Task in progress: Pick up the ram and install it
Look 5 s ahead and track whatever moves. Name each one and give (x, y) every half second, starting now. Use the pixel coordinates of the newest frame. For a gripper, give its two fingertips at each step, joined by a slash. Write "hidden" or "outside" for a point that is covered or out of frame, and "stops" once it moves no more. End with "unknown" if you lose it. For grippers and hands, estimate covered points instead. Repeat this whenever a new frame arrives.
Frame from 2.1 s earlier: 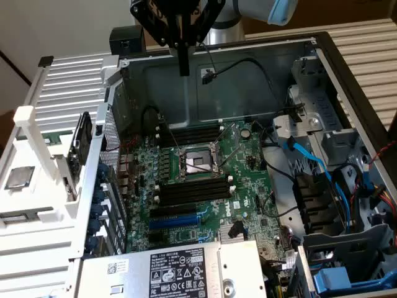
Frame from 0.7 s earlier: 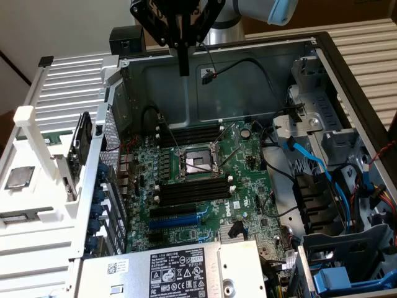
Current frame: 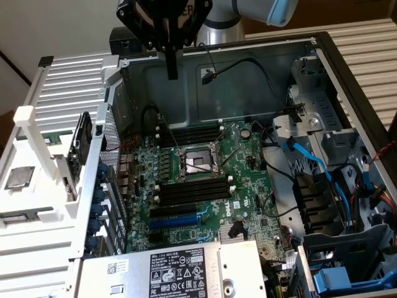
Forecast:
black two-finger gripper: (171, 79)/(176, 79) (160, 85)/(164, 84) (146, 89)/(151, 89) (131, 94)/(136, 93) (115, 96)/(120, 96) (100, 99)/(105, 98) (81, 102)/(86, 102) (63, 106)/(68, 105) (48, 109)/(53, 107) (31, 112)/(36, 111) (19, 116)/(24, 115)

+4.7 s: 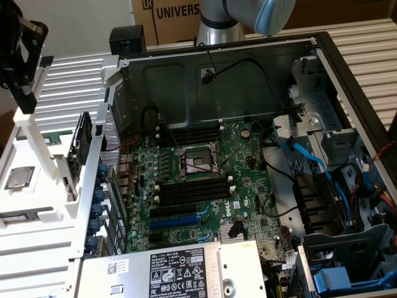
black two-finger gripper: (26, 114)/(31, 112) (15, 118)/(20, 117) (8, 120)/(13, 119) outside outside outside outside outside outside outside outside

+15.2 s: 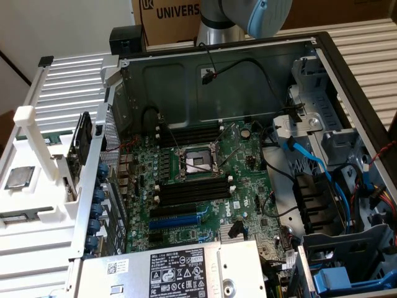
black two-finger gripper: outside outside (0, 136)/(2, 131) (1, 142)/(4, 137) (2, 145)/(5, 140) (3, 148)/(6, 142) (4, 151)/(7, 145) (5, 153)/(8, 147) (7, 156)/(10, 150) (9, 158)/(12, 152) (11, 163)/(15, 157)

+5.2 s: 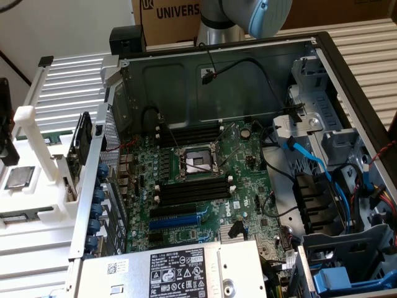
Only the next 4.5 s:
black two-finger gripper: (12, 165)/(16, 158) (12, 168)/(16, 159) (12, 171)/(17, 160) (12, 174)/(18, 161) (12, 178)/(19, 162) (13, 180)/(20, 165) (14, 183)/(21, 168) (15, 186)/(22, 171) (14, 189)/(21, 175) (14, 191)/(21, 177)

